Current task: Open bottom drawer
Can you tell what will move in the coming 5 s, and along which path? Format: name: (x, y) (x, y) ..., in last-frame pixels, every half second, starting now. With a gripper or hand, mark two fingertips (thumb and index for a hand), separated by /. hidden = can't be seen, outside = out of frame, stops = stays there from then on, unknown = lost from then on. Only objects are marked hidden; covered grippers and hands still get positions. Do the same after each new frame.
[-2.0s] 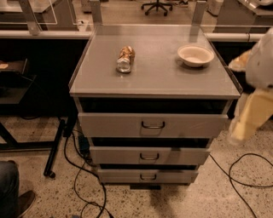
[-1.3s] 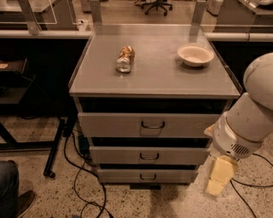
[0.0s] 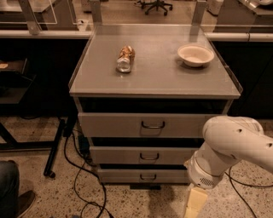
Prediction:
robot gripper with yellow fingers: (188, 216)/(184, 164) (177, 216)/(173, 174) (170, 216)/(166, 172) (165, 215)/(162, 170) (160, 212)/(160, 170) (157, 209)/(160, 169) (157, 214)/(162, 173) (158, 216)/(164, 179) (157, 216)/(162, 181) (154, 216)/(159, 180) (152, 214)/(159, 179)

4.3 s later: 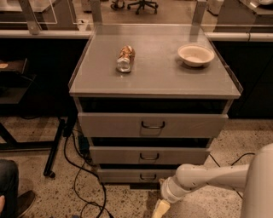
gray drawer with black handle: (148, 175) (148, 175) (148, 175) (148, 175) (148, 175) (148, 175) (148, 175) (148, 175) (148, 175) (148, 178) (148, 181)
robot gripper with yellow fingers: (154, 216)/(160, 181) (152, 215)/(159, 179) (150, 212)/(158, 178) (151, 209)/(160, 176) (151, 203)/(162, 173) (151, 201)/(161, 170) (150, 198)/(160, 168) (152, 198)/(163, 168) (154, 197)/(165, 168) (154, 201)/(163, 171) (154, 204)/(162, 174)
human hand: (3, 197)/(0, 215) outside outside (6, 209)/(0, 216) outside outside (2, 215)/(0, 216) outside outside outside outside

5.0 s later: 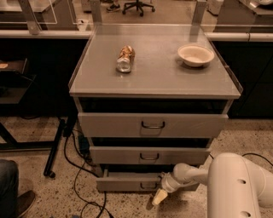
gray drawer with black handle: (148, 181) (148, 181) (148, 182) (148, 184) (148, 185) (148, 186) (148, 186) (148, 186) (148, 186) (148, 188) (148, 195)
robot gripper with yellow fingers: (154, 204)/(162, 174) (154, 205)/(161, 174) (155, 207)/(161, 176) (158, 211)/(164, 179) (164, 215)/(172, 180) (169, 216)/(178, 181) (169, 216)/(178, 182) (166, 216)/(175, 183) (165, 216)/(173, 184) (167, 216)/(174, 187) (179, 216)/(184, 203)
human hand: outside (5, 198)/(0, 216) outside outside outside outside (3, 164)/(3, 183) (6, 162)/(5, 181) outside outside outside

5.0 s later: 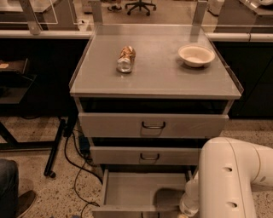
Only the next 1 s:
robot gripper with yellow fingers: (179, 216)/(184, 203) (180, 216)/(185, 204) (184, 216)/(189, 209)

